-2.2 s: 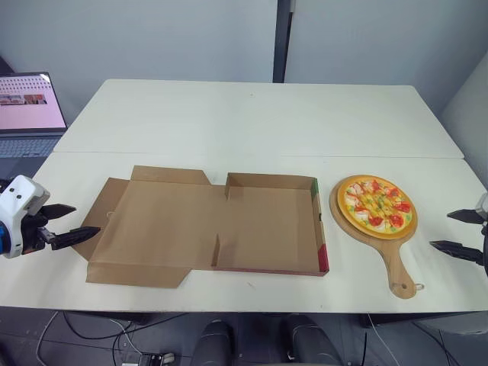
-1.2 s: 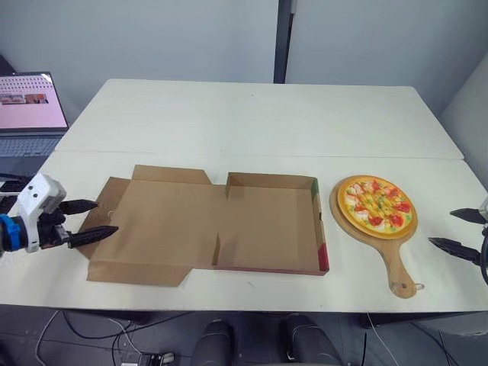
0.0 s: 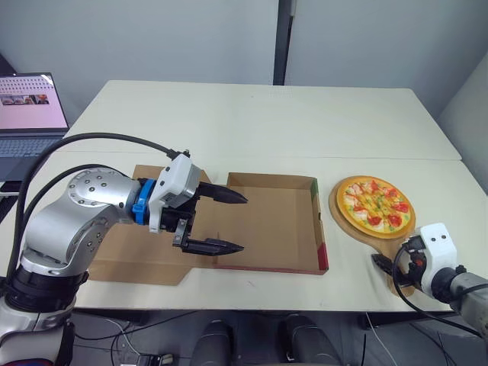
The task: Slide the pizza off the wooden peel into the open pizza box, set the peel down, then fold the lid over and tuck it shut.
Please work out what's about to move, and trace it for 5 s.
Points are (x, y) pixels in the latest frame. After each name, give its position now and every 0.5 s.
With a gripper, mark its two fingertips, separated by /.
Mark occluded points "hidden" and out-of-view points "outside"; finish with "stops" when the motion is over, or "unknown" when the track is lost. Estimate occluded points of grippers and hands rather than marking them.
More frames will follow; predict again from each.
pizza: (375, 206) (364, 200) (337, 187) (310, 174) (290, 181) (289, 187) (279, 207) (266, 232) stops
wooden pizza peel: (377, 220) (368, 213) (343, 199) (319, 184) (301, 184) (303, 183) (321, 162) (352, 144) (389, 187) (391, 201) (394, 210)
left gripper: (249, 201)/(245, 248) (247, 199)/(245, 246) (228, 195)/(229, 238) (208, 191)/(214, 230) (196, 191)/(203, 228) (195, 191)/(203, 229) (199, 190)/(206, 228) (212, 185)/(219, 224) (247, 173)/(253, 214) (253, 181)/(257, 224) (230, 199)/(231, 237)
right gripper: (396, 242)/(371, 255) (384, 245)/(374, 249) (372, 222)/(363, 231) (360, 200)/(351, 213) (348, 192)/(341, 209) (349, 188)/(344, 205) (367, 170)/(360, 185) (395, 161)/(385, 173) (424, 216)/(410, 223) (439, 226)/(414, 236) (413, 219)/(387, 237)

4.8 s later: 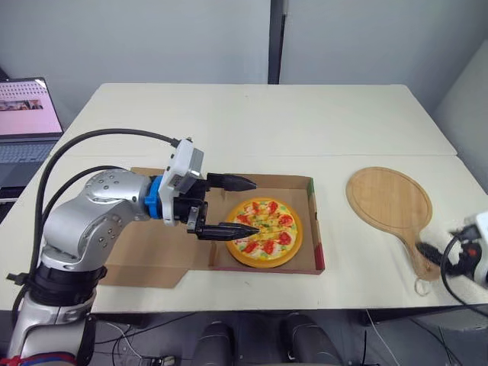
pizza: (266, 232) (268, 232) (269, 233) (269, 233) (269, 233) (269, 233) (256, 233) (252, 231) (239, 235) (211, 228) (211, 228)
cardboard pizza box: (204, 226) (206, 226) (207, 225) (207, 225) (204, 225) (200, 223) (184, 206) (181, 191) (197, 182) (203, 179) (204, 181)
left gripper: (257, 186)/(260, 230) (190, 218)/(187, 248) (134, 246)/(127, 265) (120, 259)/(121, 284) (116, 250)/(117, 278) (113, 258)/(114, 265) (96, 225)/(97, 231) (98, 196)/(98, 201) (120, 172)/(119, 177) (135, 140)/(133, 144) (139, 139)/(137, 143)
right gripper: (448, 232)/(416, 244) (359, 199)/(344, 227) (287, 173)/(285, 213) (281, 173)/(281, 213) (282, 173)/(284, 214) (281, 174)/(283, 216) (293, 158)/(292, 183) (299, 168)/(296, 171) (306, 198)/(303, 201) (282, 235)/(281, 239) (289, 137)/(274, 156)

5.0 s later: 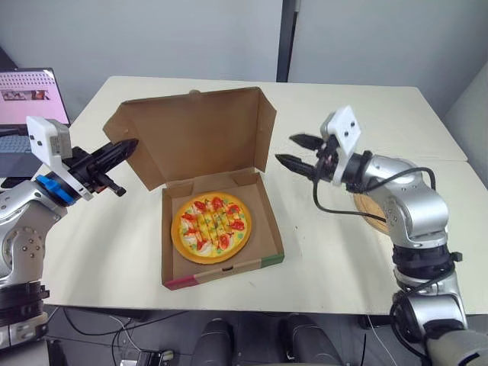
pizza: (211, 228) (211, 228) (223, 223) (233, 223) (243, 224) (251, 225) (250, 225) (249, 225) (247, 226) (242, 228) (240, 229)
cardboard pizza box: (204, 181) (205, 182) (222, 171) (234, 172) (246, 173) (256, 175) (257, 179) (257, 183) (254, 189) (248, 197) (246, 203)
left gripper: (139, 139)/(137, 143) (140, 138)/(139, 143) (162, 126)/(161, 130) (175, 121)/(169, 122) (189, 115)/(177, 114) (199, 113)/(184, 109) (202, 119)/(191, 117) (204, 125)/(199, 126) (202, 133)/(199, 135) (192, 145)/(189, 143) (190, 153)/(187, 151)
right gripper: (289, 137)/(274, 156) (271, 110)/(252, 123) (287, 104)/(282, 105) (301, 106)/(296, 107) (314, 108)/(310, 110) (326, 110)/(321, 112) (326, 115)/(321, 117) (326, 120)/(321, 122) (322, 130)/(318, 132) (314, 148)/(310, 150) (312, 153)/(307, 156)

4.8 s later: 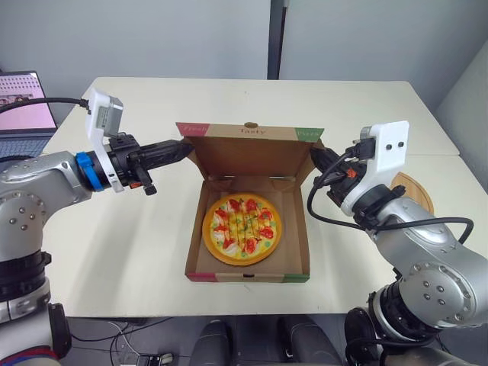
pizza: (242, 228) (237, 230) (235, 230) (233, 230) (230, 230) (227, 231) (227, 232) (230, 233) (236, 233) hidden hidden
cardboard pizza box: (249, 199) (242, 209) (239, 210) (237, 211) (234, 215) (231, 227) (234, 230) (238, 231) (243, 232) stops
left gripper: (194, 146)/(191, 144) (185, 163)/(182, 161) (181, 161)/(178, 159) (176, 165)/(173, 163) (170, 174)/(167, 171) (162, 199)/(159, 197) (166, 216)/(163, 214) (169, 219)/(166, 217) (172, 226)/(169, 224) (189, 226)/(186, 225) (209, 223)/(206, 224)
right gripper: (314, 147)/(310, 149) (308, 162)/(303, 167) (304, 169)/(300, 173) (303, 166)/(299, 171) (302, 169)/(298, 174) (299, 198)/(295, 202) (291, 220)/(287, 224) (339, 207)/(321, 220) (309, 183)/(303, 188) (300, 183)/(297, 186) (301, 190)/(298, 193)

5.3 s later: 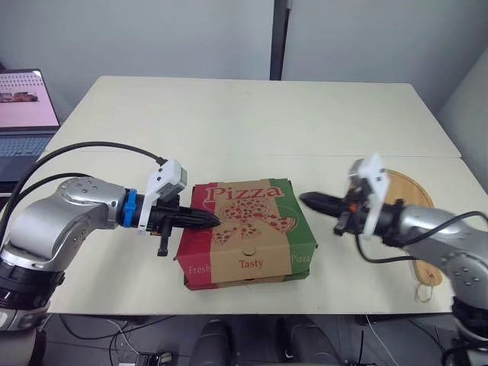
cardboard pizza box: (246, 235) (244, 235) (242, 236) (243, 235) (245, 235) (246, 234) (243, 235) (240, 236) (237, 237) stops
left gripper: (221, 221)/(219, 223) (220, 220)/(218, 223) (220, 220)/(218, 223) (225, 225)/(223, 228) (230, 230)/(228, 233) (235, 236)/(233, 238) stops
right gripper: (301, 194)/(299, 197) (301, 219)/(299, 222) (300, 243)/(299, 247) (297, 237)/(295, 251) (294, 231)/(292, 256) (291, 225)/(288, 260) (294, 234)/(292, 260) (297, 243)/(295, 259) (300, 252)/(298, 259) (299, 243)/(296, 269) (287, 235)/(281, 274)

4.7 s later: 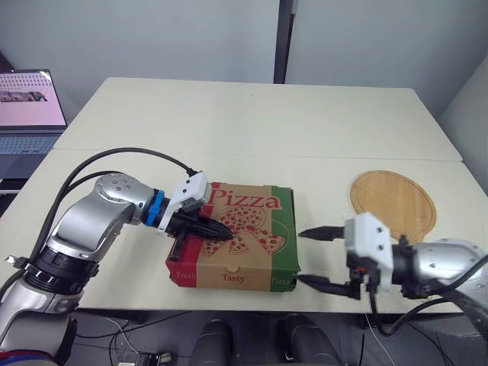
left gripper: (234, 235)/(232, 237) (236, 237)/(233, 239) (235, 241)/(232, 244) (234, 244)/(231, 246) (233, 243)/(231, 245) (233, 242)/(231, 244) (215, 233)/(213, 235) (178, 237)/(175, 239) (179, 247)/(177, 249) (200, 253)/(198, 255) (186, 223)/(183, 225)
right gripper: (297, 235)/(294, 277) (281, 235)/(273, 272) (296, 231)/(287, 267) (303, 239)/(296, 261) (297, 258)/(296, 261) (296, 256)/(295, 259) (289, 252)/(288, 255) (273, 263)/(272, 266) (272, 263)/(271, 266) (270, 268)/(269, 272) (286, 242)/(284, 245)

